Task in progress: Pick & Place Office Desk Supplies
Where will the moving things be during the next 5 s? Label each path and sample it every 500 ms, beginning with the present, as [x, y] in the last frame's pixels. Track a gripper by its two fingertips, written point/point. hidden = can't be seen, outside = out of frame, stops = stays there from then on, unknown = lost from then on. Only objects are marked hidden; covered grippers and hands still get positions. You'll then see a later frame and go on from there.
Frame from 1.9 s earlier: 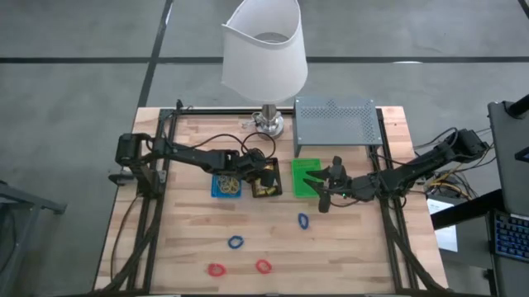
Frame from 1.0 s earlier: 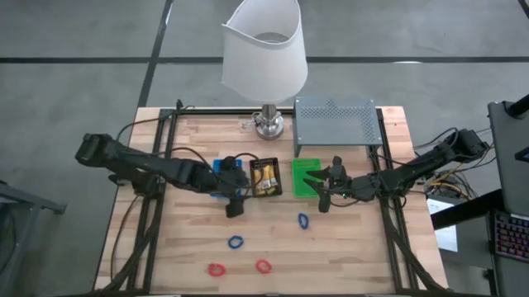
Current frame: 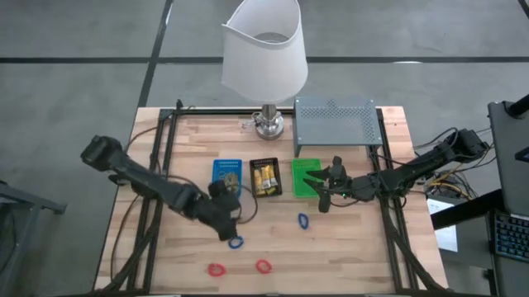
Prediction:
blue coil band: [236, 242] [236, 242] [236, 242] [236, 242] [236, 242] [237, 240] [239, 239] [249, 236] [260, 233] [278, 208] [290, 187]
robot's left gripper: [238, 200]/[242, 216] [231, 220]/[235, 235] [234, 225]/[237, 241] [234, 227]/[236, 243] [232, 227]/[234, 241] [234, 233]/[235, 238] [235, 235]/[235, 236] [240, 238]/[240, 239] [256, 230]/[256, 231] [273, 207]/[274, 208] [287, 180]/[288, 181]

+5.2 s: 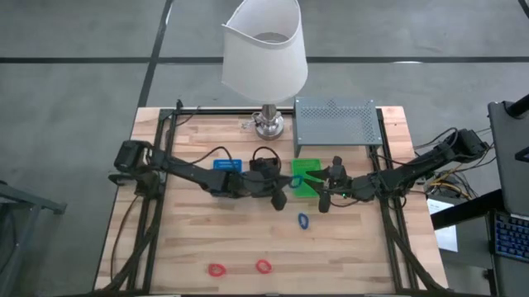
robot's left gripper: [290, 178]/[291, 179] [296, 179]/[297, 180] [300, 180]/[301, 181] [300, 179]/[300, 180] [297, 179]/[298, 180] [297, 178]/[301, 184] [296, 181]/[300, 189] [278, 208]/[281, 217] [243, 240]/[247, 248] [218, 264]/[225, 269] [207, 269]/[215, 274]

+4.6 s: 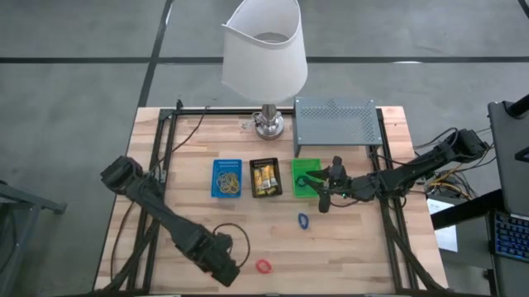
red coil band: hidden hidden hidden [216, 270] [216, 270] [216, 270] [220, 268] hidden [256, 209] [291, 198] [305, 193]
robot's left gripper: [214, 268]/[221, 274] [206, 270]/[213, 275] [202, 268]/[211, 272] [205, 266]/[212, 269] [207, 267]/[212, 269] [210, 268]/[212, 269] [212, 269]/[214, 270] [221, 248]/[223, 249] [251, 204]/[253, 206] [290, 193]/[291, 195] [304, 188]/[305, 190]

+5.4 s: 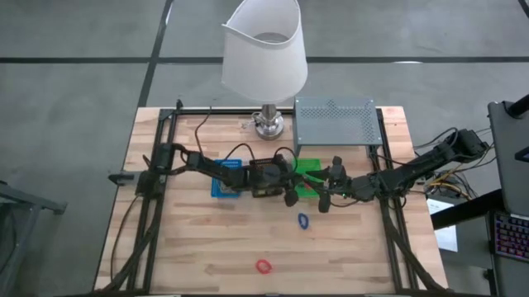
robot's left gripper: [304, 178]/[304, 180] [302, 176]/[303, 178] [300, 176]/[302, 180] [305, 181]/[306, 188] [298, 185]/[297, 193] [249, 177]/[248, 185] [228, 167]/[227, 176] [223, 160]/[224, 169] [223, 164]/[223, 173] stops

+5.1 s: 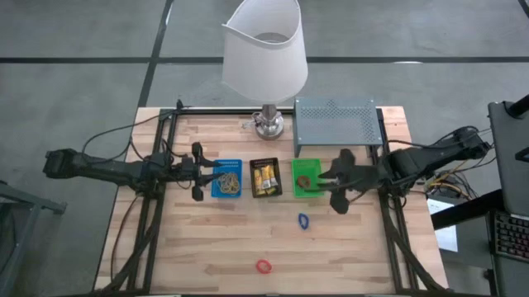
blue coil band: [303, 221] [303, 221] [303, 221] hidden hidden hidden hidden hidden hidden [306, 191] hidden
robot's left gripper: [224, 166]/[224, 174] [223, 174]/[223, 182] [217, 180]/[217, 187] stops
robot's right gripper: [316, 185]/[317, 178] [308, 192]/[312, 186] [309, 204]/[314, 199] [308, 207]/[313, 203] [310, 221]/[316, 218] [306, 222]/[312, 219] [306, 222]/[311, 219] [309, 220]/[311, 219] [309, 220]/[311, 219] [306, 204]/[307, 203] [309, 175]/[310, 174]

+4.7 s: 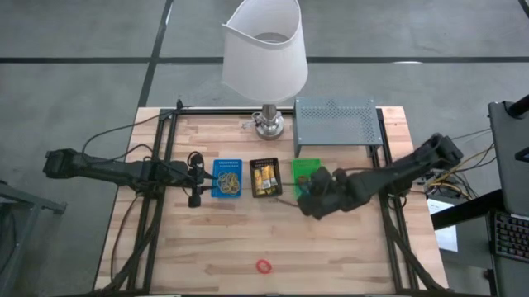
robot's right gripper: [309, 188]/[310, 187] [308, 177]/[310, 176] [307, 184]/[308, 183] [304, 184]/[309, 181] [301, 185]/[306, 180] [290, 215]/[293, 211] [276, 250]/[279, 244] [266, 268]/[269, 262] [267, 268]/[270, 262] [266, 264]/[269, 258] [266, 262]/[269, 257]

